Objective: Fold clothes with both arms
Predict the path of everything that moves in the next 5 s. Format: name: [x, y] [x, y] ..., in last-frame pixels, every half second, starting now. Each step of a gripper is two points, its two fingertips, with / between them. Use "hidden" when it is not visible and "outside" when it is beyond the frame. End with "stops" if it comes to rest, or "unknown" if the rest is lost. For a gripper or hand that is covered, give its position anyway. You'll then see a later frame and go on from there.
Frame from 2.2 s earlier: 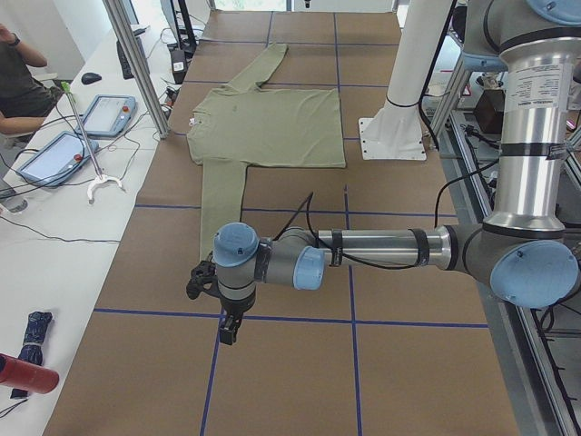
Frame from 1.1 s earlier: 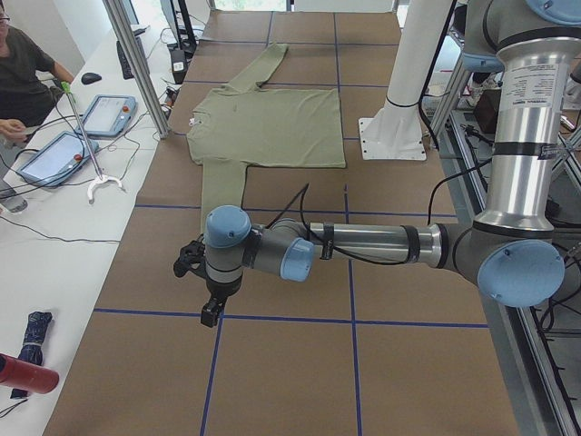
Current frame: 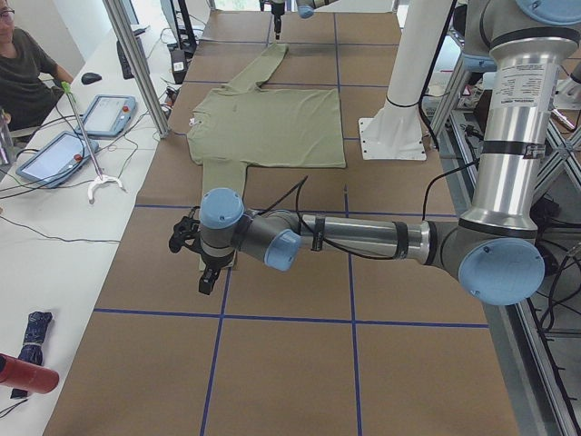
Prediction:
robot's right gripper: [278, 41]/[277, 34] [279, 45]/[278, 38] [278, 47]/[277, 40] [278, 49]/[277, 42] [278, 50]/[278, 43] [278, 50]/[278, 47] [277, 48]/[277, 48] [271, 47]/[271, 47] [256, 56]/[256, 56] [241, 75]/[241, 75] [235, 105]/[235, 105]

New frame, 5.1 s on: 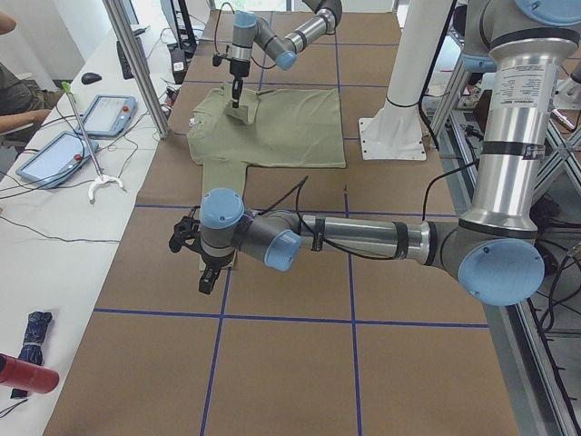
robot's left gripper: [209, 288]/[222, 259] [209, 288]/[223, 259] [208, 287]/[222, 259] [207, 282]/[220, 253] [216, 261]/[224, 236] [216, 258]/[221, 234] [208, 267]/[212, 244] [209, 275]/[213, 252] [210, 276]/[214, 254] stops
robot's right gripper: [236, 110]/[236, 109] [240, 121]/[240, 121] [240, 139]/[240, 136] [240, 138]/[242, 129] [242, 109]/[247, 98] [248, 71]/[250, 61] [258, 52]/[259, 43] [262, 48]/[262, 40] stops

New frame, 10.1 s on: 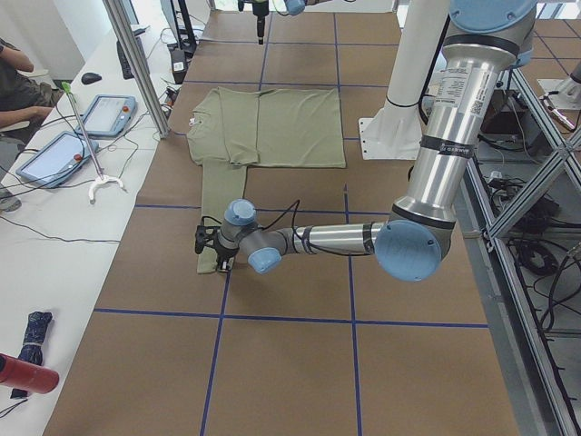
olive green long-sleeved shirt: [256, 145] [256, 145] [256, 144] [257, 142] [258, 138] [262, 133] [264, 129] stops
robot's left gripper: [219, 270]/[219, 263] [218, 261]/[218, 261] [208, 244]/[208, 243] [188, 206]/[188, 205] [202, 156]/[202, 155] [234, 121]/[234, 120] [255, 90]/[254, 89] [263, 88]/[263, 87] [269, 86]/[269, 85] [279, 84]/[278, 81] [284, 88]/[279, 75]
robot's right gripper: [262, 46]/[263, 39] [262, 46]/[263, 38] [267, 42]/[268, 34] [276, 35]/[278, 27] [279, 31]/[281, 23] stops

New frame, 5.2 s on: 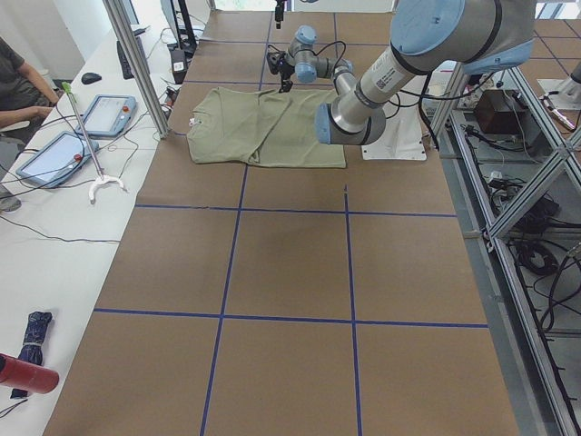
robot's left gripper: [280, 93]/[275, 76] [276, 101]/[274, 85] [280, 119]/[282, 102] [283, 128]/[288, 111] [286, 129]/[290, 112] [287, 125]/[292, 107] [288, 122]/[293, 104] [289, 120]/[293, 102] [289, 120]/[294, 102] [289, 123]/[294, 106] [312, 140]/[313, 123]
robot's right gripper: [280, 31]/[282, 23] [288, 38]/[290, 31] [299, 54]/[300, 47] [314, 76]/[315, 68] [326, 91]/[326, 82] [327, 94]/[328, 85] [330, 95]/[331, 86] [331, 96]/[332, 90] [333, 94]/[333, 93] [333, 93]/[333, 93] [333, 89]/[333, 89]

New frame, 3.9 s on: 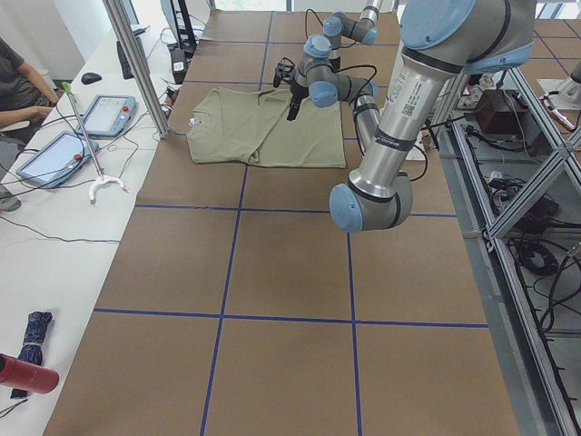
robot's left gripper: [289, 120]/[293, 102] [289, 121]/[294, 103] [305, 135]/[307, 117] [321, 155]/[320, 139] [331, 167]/[330, 153] [334, 169]/[333, 156] [335, 169]/[334, 157] [337, 170]/[336, 159] [339, 170]/[338, 160] [341, 169]/[340, 162] [342, 165]/[341, 163]
robot's right gripper: [333, 95]/[333, 92] [333, 93]/[333, 93] [333, 90]/[333, 90] [332, 86]/[332, 86] [330, 85]/[330, 85] stops

